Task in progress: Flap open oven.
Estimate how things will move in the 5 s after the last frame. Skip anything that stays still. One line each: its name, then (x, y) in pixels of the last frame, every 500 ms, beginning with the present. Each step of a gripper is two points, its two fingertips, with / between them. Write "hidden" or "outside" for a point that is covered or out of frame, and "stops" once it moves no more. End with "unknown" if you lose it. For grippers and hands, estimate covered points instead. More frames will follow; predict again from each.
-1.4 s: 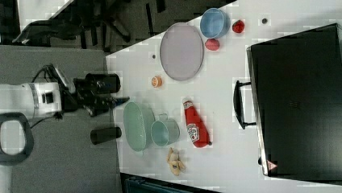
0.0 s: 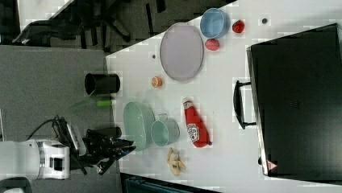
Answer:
oven door with black handle and blue lining: (255, 107) (255, 107) (255, 107) (255, 107) (255, 107) (254, 107) (251, 106) (248, 104) (246, 103) (244, 103) (243, 102)
black robot gripper: (134, 142)/(136, 148) (154, 132)/(157, 136) (186, 124)/(187, 128) (219, 117)/(219, 120) (248, 110)/(246, 113) (251, 105)/(249, 108) (245, 105)/(244, 107) (240, 104)/(238, 106) (235, 104)/(234, 106) (234, 105)/(233, 106) (232, 105)/(231, 106)

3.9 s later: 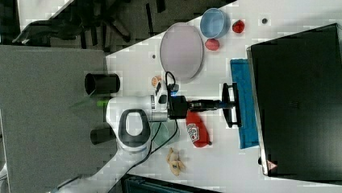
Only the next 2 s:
black robot gripper: (235, 104)/(234, 106) (234, 105)/(233, 106) (233, 105)/(232, 106) (217, 104)/(217, 105) (183, 99)/(184, 103)

